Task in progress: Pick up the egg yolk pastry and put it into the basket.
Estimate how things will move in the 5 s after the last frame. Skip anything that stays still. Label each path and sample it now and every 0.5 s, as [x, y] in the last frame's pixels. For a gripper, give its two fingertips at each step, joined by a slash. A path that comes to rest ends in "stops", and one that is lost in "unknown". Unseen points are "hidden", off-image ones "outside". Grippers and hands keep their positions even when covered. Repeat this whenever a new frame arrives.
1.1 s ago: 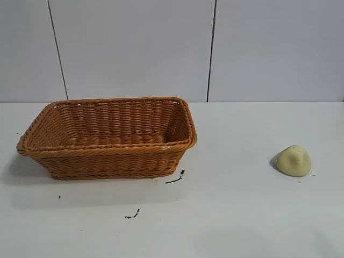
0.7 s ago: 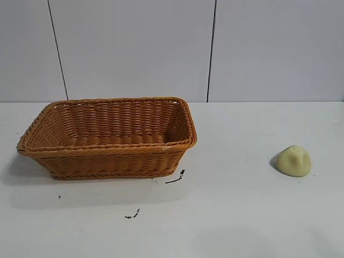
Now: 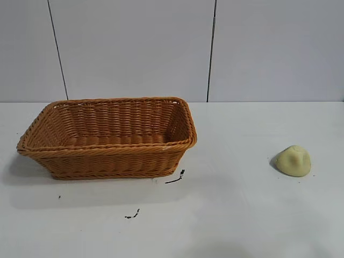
pale yellow egg yolk pastry: [293, 161] [293, 161] [293, 161] [294, 161] [294, 161] [295, 151] [285, 74] [215, 84] [134, 111] [123, 131] [122, 141]
black robot gripper: outside [321, 104]/[343, 100] [294, 122]/[341, 118] [278, 153]/[327, 148] [275, 166]/[316, 163] [289, 156]/[306, 149] [278, 80]/[297, 72] [209, 90]/[226, 81] [130, 117]/[143, 108] [124, 114]/[148, 103] [132, 82]/[173, 72]

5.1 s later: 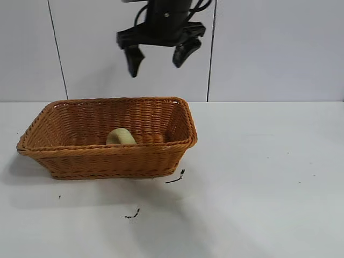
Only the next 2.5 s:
black robot gripper: [133, 77]/[177, 67] [226, 67]/[270, 62] [279, 46]/[324, 44] outside outside outside

